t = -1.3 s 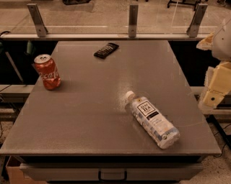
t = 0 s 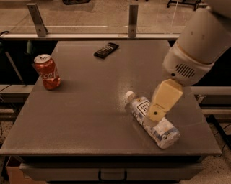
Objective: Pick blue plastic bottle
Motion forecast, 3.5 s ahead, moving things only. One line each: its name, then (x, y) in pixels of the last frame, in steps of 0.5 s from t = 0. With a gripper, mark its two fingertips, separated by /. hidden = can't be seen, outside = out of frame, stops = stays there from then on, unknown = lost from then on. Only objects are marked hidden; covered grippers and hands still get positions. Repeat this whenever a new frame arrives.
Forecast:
plastic tea bottle with blue label: (153, 121) (153, 121) (153, 121) (150, 125) (150, 126) (151, 121) (152, 94) (150, 64)
robot gripper: (149, 123)/(166, 75) (137, 132)/(158, 87) (124, 140)/(150, 100) (128, 135)/(146, 110) (131, 131)/(144, 114) (133, 125)/(144, 110) (136, 97)/(145, 82) (135, 68)/(144, 53)

